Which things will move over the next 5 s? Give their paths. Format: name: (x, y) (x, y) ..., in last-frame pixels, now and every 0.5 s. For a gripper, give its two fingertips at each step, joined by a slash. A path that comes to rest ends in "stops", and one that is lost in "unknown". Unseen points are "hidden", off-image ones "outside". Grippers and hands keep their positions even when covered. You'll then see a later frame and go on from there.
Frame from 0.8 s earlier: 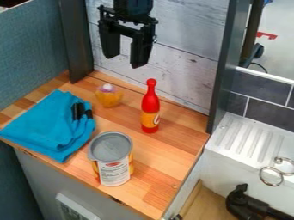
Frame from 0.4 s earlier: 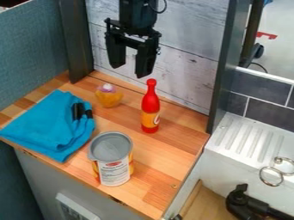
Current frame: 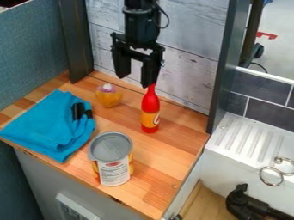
red bottle with yellow label: (151, 107) (151, 107) (151, 107) (150, 108) (155, 96) (128, 53) (107, 32) (95, 44) (83, 56) (84, 62) (79, 66)
black robot gripper: (123, 76)/(148, 86) (129, 82)/(154, 92) (134, 88)/(159, 98) (139, 92)/(157, 99) (144, 81)/(156, 84) (115, 36)/(128, 38) (94, 14)/(107, 15) (83, 28)/(96, 30) (72, 42)/(84, 45) (73, 49)/(85, 51) (68, 52)/(80, 54)

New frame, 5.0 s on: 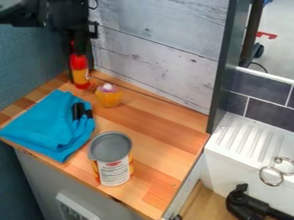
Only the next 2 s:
red bottle with yellow label: (79, 66) (81, 71) (82, 74) stops
black robot gripper: (68, 52)/(80, 54) (70, 58)/(82, 59) (66, 58)/(84, 60) (56, 54)/(86, 57) (57, 59)/(90, 63)

